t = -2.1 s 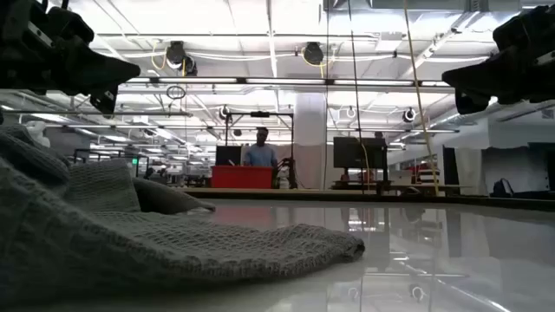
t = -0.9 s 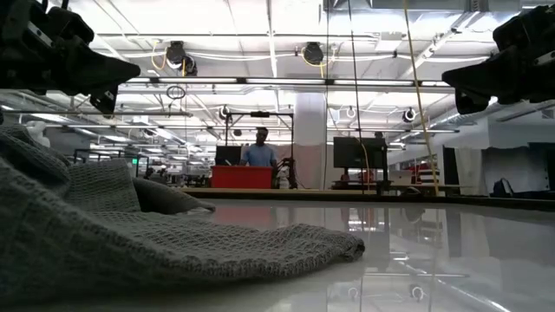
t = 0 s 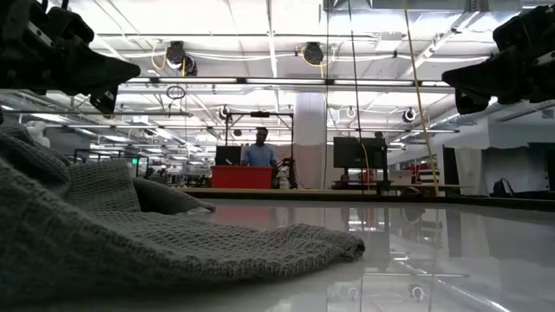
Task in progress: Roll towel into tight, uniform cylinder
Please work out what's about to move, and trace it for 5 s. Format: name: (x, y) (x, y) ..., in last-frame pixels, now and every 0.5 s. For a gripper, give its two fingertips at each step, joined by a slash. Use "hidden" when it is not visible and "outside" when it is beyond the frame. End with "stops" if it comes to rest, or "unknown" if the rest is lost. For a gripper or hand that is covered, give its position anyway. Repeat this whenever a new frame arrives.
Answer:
robot's left gripper: (137, 73)/(137, 73) (137, 73)/(137, 73) (138, 72)/(137, 72) (144, 60)/(144, 60) outside outside outside outside outside outside outside
robot's right gripper: (443, 77)/(443, 77) (443, 77)/(443, 77) (443, 77)/(443, 77) (443, 77)/(443, 77) (443, 77)/(443, 77) (443, 74)/(443, 74) (443, 73)/(443, 73) (459, 52)/(459, 52) (445, 10)/(445, 10) outside outside

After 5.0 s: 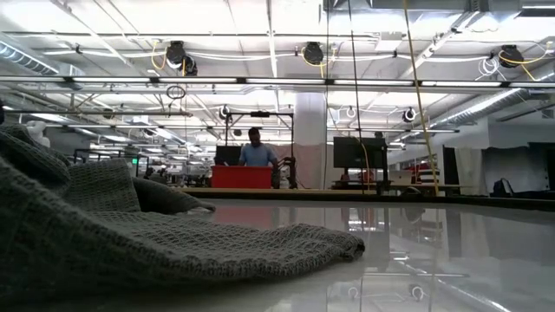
gray woven towel: (121, 232) (121, 232) (121, 232) (121, 232) (121, 232) (126, 233) (138, 234) (149, 235) (197, 189) (253, 124) (236, 132)
robot's left gripper: outside (158, 11)/(159, 11) (124, 39)/(131, 31) (123, 89)/(133, 81) (138, 145)/(149, 138) (147, 181)/(164, 179) (161, 207)/(174, 209) (198, 177)/(199, 177) (246, 30)/(246, 29) outside outside

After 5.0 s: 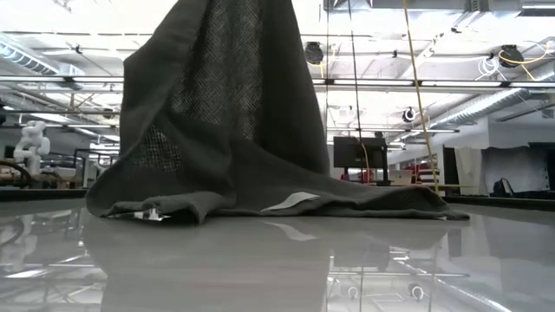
gray woven towel: (236, 132) (234, 132) (233, 132) (240, 135) (281, 144) (304, 151) (304, 151) (295, 148) (272, 145) (248, 146) (228, 148)
robot's right gripper: outside outside outside outside outside outside outside outside (353, 8)/(354, 24) (339, 123)/(352, 141) (334, 145)/(346, 161)

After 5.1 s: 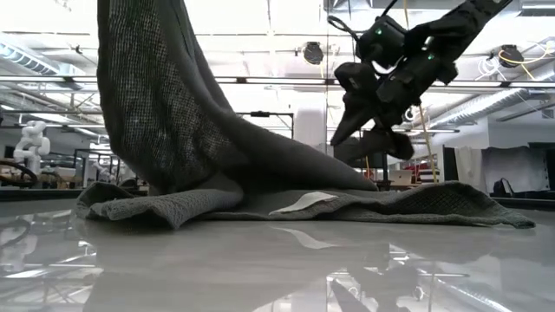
gray woven towel: (225, 148) (219, 153) (232, 153) (256, 155) (271, 165) (254, 171) (257, 170) (259, 171) (258, 172) (259, 172) (265, 172)
robot's left gripper: outside outside outside outside outside (158, 14)/(157, 13) (162, 14)/(161, 13) (167, 19)/(167, 18) (167, 22)/(167, 21) (168, 22)/(167, 21) (173, 25)/(173, 23)
robot's right gripper: (329, 145)/(340, 160) (327, 170)/(338, 186) (326, 143)/(326, 144) (370, 56)/(369, 61) (467, 83)/(454, 116) (422, 145)/(421, 166) (409, 175)/(413, 201) (399, 164)/(400, 165) (435, 80)/(434, 85) (420, 174)/(438, 193) (399, 194)/(407, 205)

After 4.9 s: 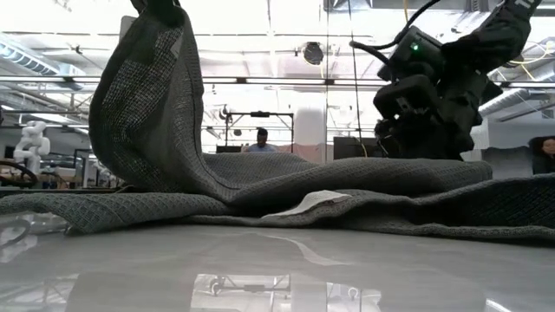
gray woven towel: (262, 172) (278, 172) (294, 172) (305, 174) (294, 180) (292, 181) (297, 181) (304, 179) (305, 179) stops
robot's left gripper: (173, 25)/(173, 23) (176, 28)/(176, 27) (185, 36)/(185, 35) (189, 53)/(189, 52) (190, 61)/(190, 60) stops
robot's right gripper: (401, 193)/(416, 211) (397, 164)/(398, 164) (421, 127)/(421, 128) (440, 108)/(430, 132) (447, 93)/(433, 121) (417, 130)/(405, 158) (456, 140)/(437, 178) outside/(540, 165) (548, 130)/(531, 163) (533, 124)/(523, 152) (529, 129)/(526, 139)

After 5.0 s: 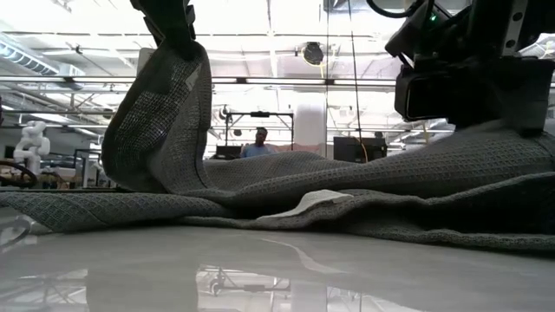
gray woven towel: (308, 178) (308, 178) (321, 158) (298, 140) (271, 125) (255, 107) (206, 98) (231, 114) (232, 93) (250, 79) (288, 92)
robot's left gripper: (190, 60)/(190, 59) (190, 60)/(190, 59) (197, 2)/(197, 1) outside outside outside outside outside outside outside outside
robot's right gripper: (529, 129)/(526, 139) (513, 133)/(512, 136) (472, 60)/(472, 60) outside outside outside outside outside outside outside outside

